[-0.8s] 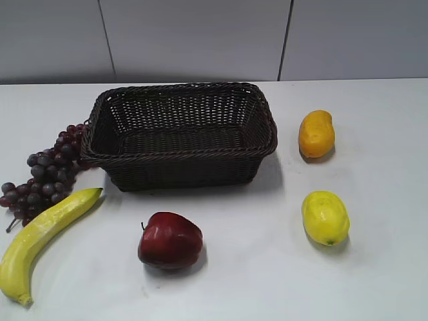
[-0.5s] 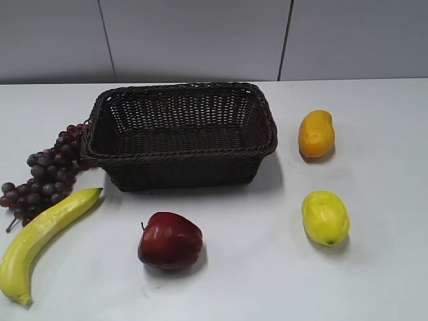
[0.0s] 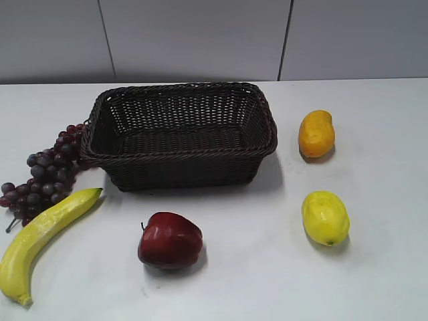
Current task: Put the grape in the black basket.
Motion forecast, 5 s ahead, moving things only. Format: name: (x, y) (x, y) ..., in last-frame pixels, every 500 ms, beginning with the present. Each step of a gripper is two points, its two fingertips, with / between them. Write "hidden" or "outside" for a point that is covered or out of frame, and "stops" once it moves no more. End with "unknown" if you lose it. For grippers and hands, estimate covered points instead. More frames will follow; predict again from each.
bunch of purple grapes: (47, 174) (47, 174) (47, 174) (47, 174) (48, 171) (44, 155) (47, 126) (88, 129) (129, 131) (164, 134) (172, 136)
robot's left gripper: outside outside outside (19, 157)/(59, 161) (43, 164)/(77, 167) (53, 160)/(68, 162) (14, 74)/(32, 76) outside (137, 25)/(152, 26) (154, 101)/(182, 106) (131, 29)/(166, 38)

